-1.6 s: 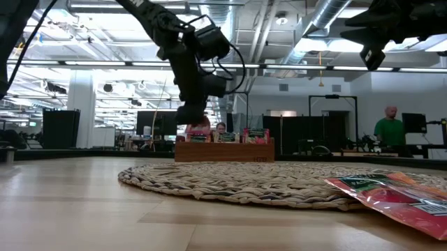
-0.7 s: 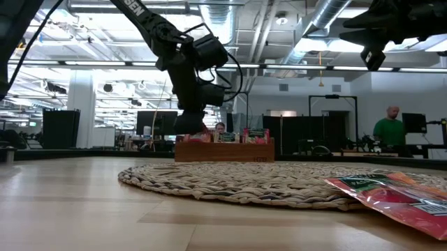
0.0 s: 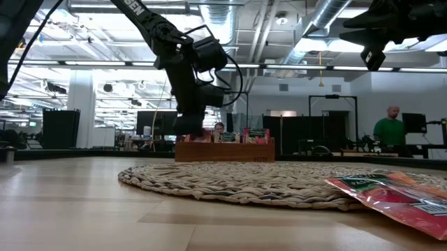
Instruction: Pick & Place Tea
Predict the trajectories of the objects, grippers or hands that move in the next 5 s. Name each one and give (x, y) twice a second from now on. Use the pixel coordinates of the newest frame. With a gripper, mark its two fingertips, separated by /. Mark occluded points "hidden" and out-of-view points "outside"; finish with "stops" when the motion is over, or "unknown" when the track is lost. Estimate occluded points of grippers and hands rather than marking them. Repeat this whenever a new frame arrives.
robot's left gripper: (201, 135)/(201, 135) (199, 137)/(199, 137) (199, 135)/(198, 139) (199, 126)/(196, 136) (203, 60)/(205, 68) (147, 36)/(155, 28) (89, 86)/(98, 82) (55, 105)/(57, 101) (43, 103)/(40, 97) (42, 102)/(37, 97) (45, 101)/(41, 96)
robot's right gripper: (342, 28)/(339, 37) (342, 27)/(339, 37) (342, 27)/(339, 37) (342, 27)/(339, 37) (343, 26)/(339, 35) outside/(349, 9) outside outside (387, 75)/(368, 94) (377, 147)/(362, 154) (395, 151)/(377, 156)

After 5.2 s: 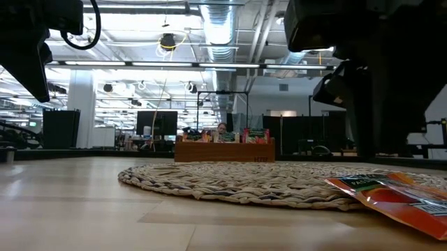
red-orange tea packet: (404, 199) (407, 200) (401, 193) (393, 183) (390, 177) (388, 172) (383, 190) (381, 186) (381, 186) (381, 187) (377, 184)
robot's left gripper: (45, 101)/(41, 96) (46, 101)/(41, 96) (47, 100)/(41, 95) (47, 100)/(41, 95) (48, 100)/(42, 95) (48, 100)/(42, 95) (51, 99)/(45, 92) (56, 95)/(50, 87) (55, 86)/(44, 71) stops
robot's right gripper: (388, 151)/(371, 156) (382, 153)/(366, 157) (411, 216)/(392, 213) (394, 208)/(383, 206) (383, 195)/(382, 195) (380, 194)/(380, 194) (363, 163)/(362, 163) (343, 129)/(343, 129) (346, 112)/(346, 112) (356, 106)/(343, 114) (357, 150)/(336, 153)

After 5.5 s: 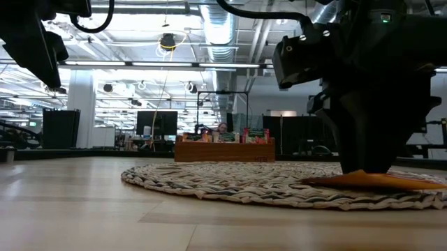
red-orange tea packet: (372, 181) (361, 179) (335, 162) (291, 117) (246, 72) (221, 56) (201, 46) (182, 36) stops
robot's left gripper: (56, 86)/(46, 72) (58, 86)/(48, 72) (58, 86)/(48, 72) (60, 83)/(49, 67) (84, 33)/(68, 4) outside (163, 7)/outside (171, 16)/outside (177, 24)/(176, 4) (177, 24)/(175, 8) (175, 16)/(175, 16)
robot's right gripper: (367, 190)/(352, 186) (358, 191)/(351, 188) (349, 178)/(349, 178) (335, 123)/(335, 123) (273, 47)/(273, 47) (228, 31)/(228, 31) (216, 22)/(216, 22) (215, 22)/(215, 22) (214, 23)/(214, 23) stops

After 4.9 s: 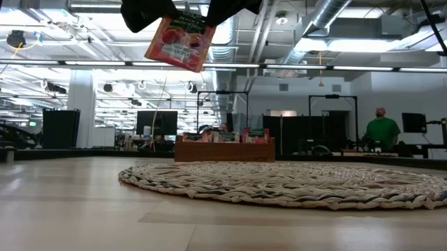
red-orange tea packet: (181, 40) (181, 40) (181, 50) (180, 61) (201, 58) (209, 77) (200, 107) (197, 129) (195, 134) (194, 138) (195, 142)
robot's left gripper: (175, 16)/(175, 16) (174, 15)/(174, 15) (175, 16)/(175, 16) (171, 35)/(171, 35) (192, 40)/(192, 40) (203, 60)/(203, 60) (191, 96)/(191, 96) (191, 121)/(191, 121) (189, 123)/(189, 123) (190, 132)/(190, 132) (191, 132)/(191, 132)
robot's right gripper: (213, 26)/(213, 26) (213, 26)/(213, 26) (214, 19)/(215, 24) (244, 38)/(246, 43) (305, 22)/(303, 24) outside/(345, 4) (353, 13)/(351, 21) (345, 25)/(344, 33) (349, 19)/(348, 27) (356, 17)/(355, 26) (355, 23)/(354, 31)

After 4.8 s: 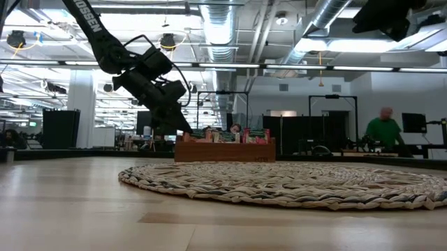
robot's left gripper: (191, 132)/(191, 132) (191, 132)/(191, 132) (192, 131)/(192, 131) (190, 133)/(191, 132) (188, 135)/(190, 132) (183, 105)/(188, 97) (159, 16)/(155, 1) (145, 26)/(137, 8) outside (100, 32)/(86, 16) (114, 56)/(105, 44)
robot's right gripper: (355, 23)/(354, 31) (355, 23)/(354, 31) (355, 23)/(354, 31) (356, 22)/(355, 31) (356, 22)/(355, 31) (359, 24)/(357, 32) (372, 13)/(369, 22) (366, 29)/(363, 39) (361, 28)/(359, 37) (359, 30)/(357, 39) (362, 27)/(357, 36)

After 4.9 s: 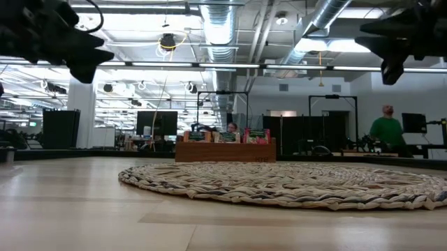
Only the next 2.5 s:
robot's left gripper: (112, 55)/(103, 43) (114, 58)/(103, 45) (118, 68)/(111, 54) stops
robot's right gripper: (359, 30)/(355, 39) (365, 38)/(359, 48) (359, 50)/(354, 58) stops

